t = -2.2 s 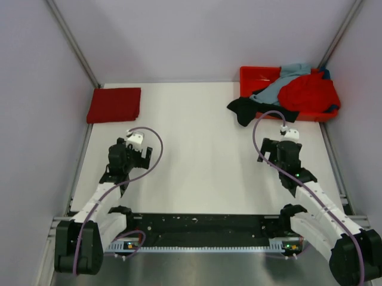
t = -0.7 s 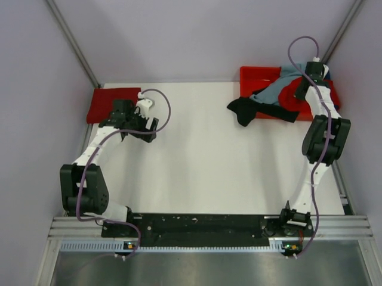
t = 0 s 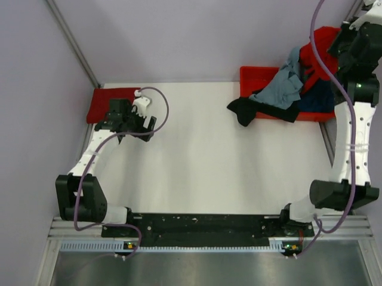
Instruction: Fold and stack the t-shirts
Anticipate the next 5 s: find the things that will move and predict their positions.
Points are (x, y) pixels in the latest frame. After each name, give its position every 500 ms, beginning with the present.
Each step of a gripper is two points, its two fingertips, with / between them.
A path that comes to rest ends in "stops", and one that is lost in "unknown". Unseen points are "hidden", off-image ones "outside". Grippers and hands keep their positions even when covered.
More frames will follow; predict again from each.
bright red t-shirt: (322, 58) (275, 89) (227, 124) (190, 147) (182, 152) (186, 149) (196, 137) (200, 132) (201, 152) (203, 159) (203, 158)
light blue t-shirt: (282, 85) hidden (289, 88) stops
robot's left gripper: (136, 125)/(153, 134) (123, 123)/(142, 130) (117, 118)/(136, 125) (140, 147)/(150, 155) (158, 175)/(164, 187) (158, 180)/(158, 180) (135, 136)/(135, 136) (105, 99)/(105, 99) (116, 135)/(116, 135) (146, 120)/(150, 124) (133, 128)/(144, 143)
robot's right gripper: (339, 31)/(339, 31) (276, 20)/(277, 20) (213, 109)/(219, 109) (211, 119)/(225, 116) (199, 131)/(205, 128) (216, 116)/(217, 116) (239, 102)/(240, 102) (252, 106)/(252, 106) (243, 113)/(243, 113) (228, 117)/(240, 113) (236, 145)/(252, 143)

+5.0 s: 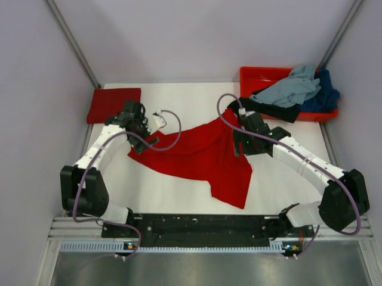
bright red t-shirt: (203, 158) (204, 156) (205, 153) (202, 146) (204, 146) (208, 149) (214, 165) (221, 182) (219, 173) (216, 153) (213, 133)
robot's left gripper: (133, 133)/(143, 149) (142, 156)/(144, 171) (133, 146)/(135, 160) (133, 151)/(133, 151) (112, 122)/(112, 122) (95, 116)/(95, 116) (144, 184)/(144, 193) (146, 170)/(147, 181) (145, 173)/(145, 180) (140, 164)/(140, 164) (103, 115)/(103, 115)
robot's right gripper: (236, 152)/(252, 150) (241, 191)/(248, 191) (241, 173)/(241, 173) (247, 163)/(247, 163) (261, 121)/(261, 121) (298, 110)/(299, 110) (254, 135)/(254, 135) (255, 134)/(255, 134) (256, 134)/(256, 134) (258, 132)/(259, 132) (292, 100)/(293, 100)

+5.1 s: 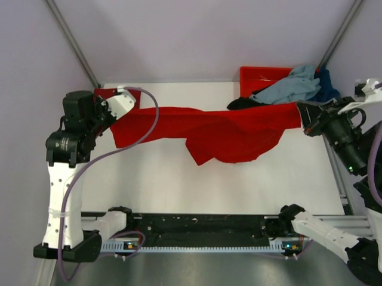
bright red t-shirt: (212, 129) (206, 159) (207, 161) (207, 161) (215, 157) (220, 143) (164, 164) (135, 175) (131, 175) (142, 172) (181, 162)
robot's left gripper: (101, 113)/(101, 113) (147, 175)/(146, 185) (159, 185)/(158, 195) (160, 192)/(159, 203) (153, 188)/(153, 188) (118, 119)/(118, 119) (70, 107)/(70, 107) (107, 118)/(107, 118) (94, 121)/(94, 121) (93, 121)/(93, 121) (138, 141)/(138, 141)
robot's right gripper: (297, 99)/(298, 99) (255, 128)/(255, 127) (257, 129)/(257, 129) (258, 130)/(258, 130) (260, 129)/(260, 129) (302, 105)/(303, 105) (343, 111)/(343, 111) (207, 164)/(218, 156) (155, 181)/(166, 174) (161, 184)/(162, 184) (230, 131)/(235, 131)

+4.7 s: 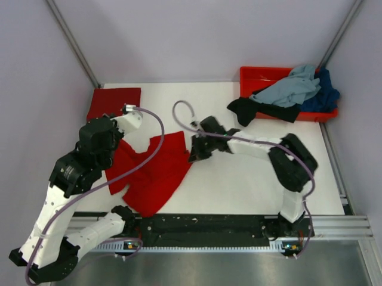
bright red t-shirt: (150, 170) (196, 158) (206, 156) (206, 156) (197, 147) (210, 141) (206, 139) (206, 117) (224, 98) (194, 166) (194, 172)
robot's left gripper: (100, 122)/(100, 122) (147, 154)/(147, 154) (149, 158)/(149, 158) (145, 158)/(145, 158) (119, 133)/(119, 133) (72, 119)/(72, 119) (89, 108)/(89, 108) (112, 66)/(112, 66) (114, 89)/(114, 89) (120, 190)/(120, 190) (120, 195)/(120, 195)
robot's right gripper: (188, 162)/(189, 161) (236, 130)/(252, 129) (231, 179)/(253, 175) (233, 180)/(233, 179) (258, 138)/(258, 138) (309, 131)/(309, 131) (287, 92)/(288, 92) (259, 43)/(259, 43) (262, 81)/(263, 81) (234, 213)/(234, 212) (233, 195)/(234, 195)

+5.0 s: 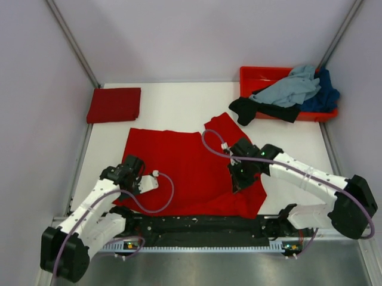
bright red t-shirt: (194, 172) (194, 167) (194, 167) (194, 167) (194, 167) (194, 165) (195, 158) (193, 157) stops
robot's left gripper: (121, 195)/(121, 195) (122, 176)/(122, 176) (121, 170)/(121, 170) (120, 165)/(123, 168) (122, 157)/(126, 163) (128, 181)/(130, 186) (131, 184)/(131, 184) (129, 189)/(129, 189) (128, 190)/(128, 190) (124, 179)/(130, 195) (132, 149)/(142, 164)
robot's right gripper: (234, 192)/(234, 192) (235, 173)/(235, 172) (237, 172)/(238, 172) (235, 161)/(244, 159) (251, 170)/(262, 171) (248, 195)/(249, 195) (257, 169)/(264, 173) (256, 167)/(257, 167) (257, 185)/(257, 186) (267, 162)/(268, 162) (235, 167)/(236, 167)

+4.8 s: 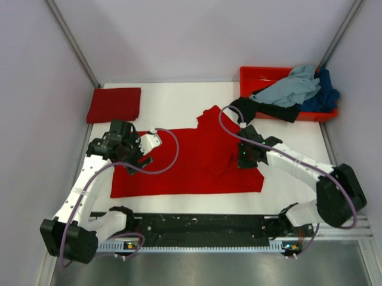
bright red t-shirt: (191, 158) (191, 158) (191, 158) (191, 158) (192, 160) (194, 166) (196, 173) (197, 176) stops
robot's left gripper: (130, 152)/(139, 168) (133, 150)/(143, 165) (131, 150)/(141, 165) (124, 161)/(132, 176) (122, 182)/(127, 195) (130, 191)/(130, 191) (131, 198)/(131, 198) (127, 171)/(131, 181) (117, 136)/(126, 139) (122, 143)/(130, 143) (123, 144)/(129, 145)
robot's right gripper: (239, 167)/(239, 167) (228, 163)/(228, 163) (212, 137)/(212, 137) (237, 154)/(254, 156) (253, 187)/(264, 194) (259, 187)/(259, 188) (269, 195)/(269, 196) (265, 171)/(278, 183) (228, 110)/(239, 109) (217, 117)/(226, 115) (218, 121)/(225, 119)

